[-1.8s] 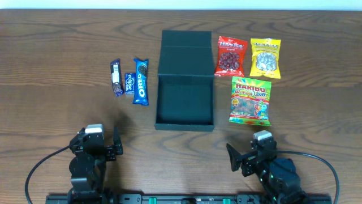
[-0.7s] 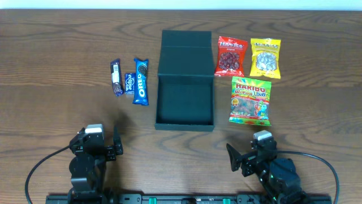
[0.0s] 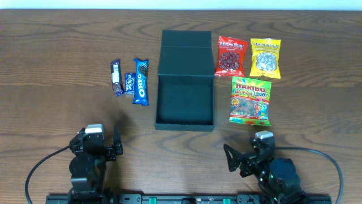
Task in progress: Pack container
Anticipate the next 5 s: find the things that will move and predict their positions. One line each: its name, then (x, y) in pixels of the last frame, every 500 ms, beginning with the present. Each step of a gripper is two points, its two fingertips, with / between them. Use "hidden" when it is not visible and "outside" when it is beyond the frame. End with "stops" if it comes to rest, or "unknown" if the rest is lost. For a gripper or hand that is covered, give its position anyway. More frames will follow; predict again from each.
green Haribo candy bag: (250, 101) (250, 101) (250, 101) (250, 101) (248, 101) (244, 102) (244, 98) (231, 88) (198, 85) (181, 94) (186, 98)
right gripper: (225, 144)/(252, 139) (222, 139)/(241, 138) (227, 126)/(248, 126) (231, 112)/(255, 113) (235, 104)/(257, 106) (237, 103)/(252, 105) (241, 103)/(251, 105) (232, 100)/(239, 100) (202, 97)/(208, 94) (186, 105)/(193, 103) (188, 104)/(200, 101)

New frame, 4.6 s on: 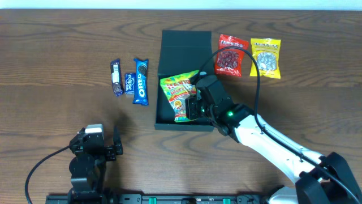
green Haribo candy bag: (183, 95) (186, 99) (190, 102) stops
left gripper: (83, 129)/(115, 126) (83, 129)/(115, 126) (83, 129)/(115, 126) (90, 126)/(121, 125) (101, 120)/(130, 124) (110, 113)/(137, 120) (108, 85)/(136, 87) (126, 78)/(149, 79) (130, 79)/(150, 79) (133, 79)/(152, 79) (135, 80)/(150, 81)
right gripper: (187, 107)/(195, 104) (188, 103)/(201, 101) (188, 100)/(208, 97) (197, 111)/(220, 108) (212, 132)/(236, 129) (224, 147)/(249, 145) (222, 143)/(248, 142) stops

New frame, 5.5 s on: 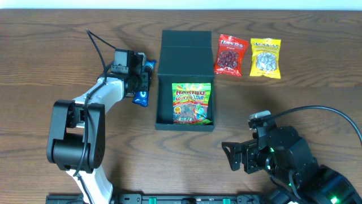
blue Oreo pack: (144, 83) (146, 78) (157, 87) (163, 97) (167, 102) stops
left gripper: (138, 80)/(148, 82) (140, 77)/(150, 78) (152, 84)/(163, 86) (158, 89)/(171, 91) (152, 90)/(167, 91) (129, 83)/(146, 83) (115, 79)/(134, 78) stops
right gripper: (222, 143)/(248, 142) (222, 143)/(248, 142) (222, 143)/(248, 142) (222, 143)/(248, 142) (221, 140)/(247, 139) (219, 130)/(246, 131) (220, 104)/(246, 107) (229, 71)/(251, 76) (221, 56)/(243, 58) (220, 57)/(237, 59) (222, 61)/(234, 63)

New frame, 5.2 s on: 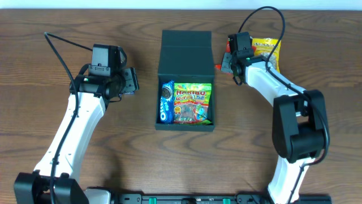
red Hacks candy bag: (235, 55) (227, 46) (197, 66) (187, 87) (190, 95) stops
left gripper: (115, 80)/(136, 79) (112, 80)/(133, 79) (104, 83)/(126, 81) (103, 86)/(126, 84) stops
right gripper: (223, 62)/(234, 63) (223, 60)/(231, 59) (204, 78)/(209, 73) (197, 92)/(201, 87) (197, 97)/(201, 93) (192, 96)/(198, 92) (191, 97)/(197, 93) (190, 98)/(196, 94) (194, 99)/(199, 94) (196, 98)/(202, 93) (195, 95)/(203, 89)

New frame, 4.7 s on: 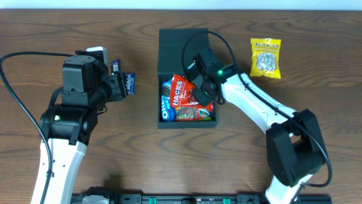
yellow Hacks candy bag: (265, 58) (265, 58) (265, 58) (265, 58) (265, 58) (265, 56) (262, 58) (220, 62) (199, 89) (191, 109) (191, 109)
right gripper: (196, 97)/(202, 92) (194, 93)/(204, 86) (219, 77)/(234, 74) (250, 59)/(270, 61) (251, 57)/(273, 60) (251, 60)/(265, 62) (252, 62)/(262, 63) (224, 72)/(230, 68) (205, 92)/(209, 87) (197, 106)/(201, 101) (201, 107)/(205, 102)

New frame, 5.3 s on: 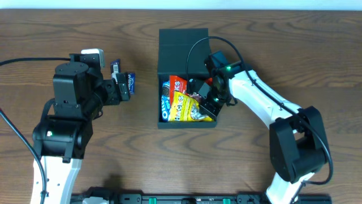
dark purple snack bar: (117, 78) (117, 78) (117, 78) (117, 78) (117, 78) (117, 78) (117, 78) (115, 78) (113, 76) (129, 80) (159, 89)
left gripper: (106, 88)/(128, 86) (106, 88)/(128, 86) (111, 83)/(133, 81) (105, 76)/(125, 74) (106, 76)/(125, 74) (108, 76)/(125, 74) (110, 77)/(123, 76) (111, 78)/(121, 77) (109, 76)/(119, 75) (125, 80)/(135, 80) (155, 89)/(165, 91)
right gripper: (202, 110)/(206, 105) (201, 109)/(207, 104) (205, 90)/(217, 79) (207, 91)/(221, 79) (207, 91)/(221, 80) (206, 92)/(221, 80) (206, 92)/(221, 80) (206, 91)/(221, 80) (209, 90)/(224, 78) (213, 100)/(232, 86) (215, 117)/(241, 101)

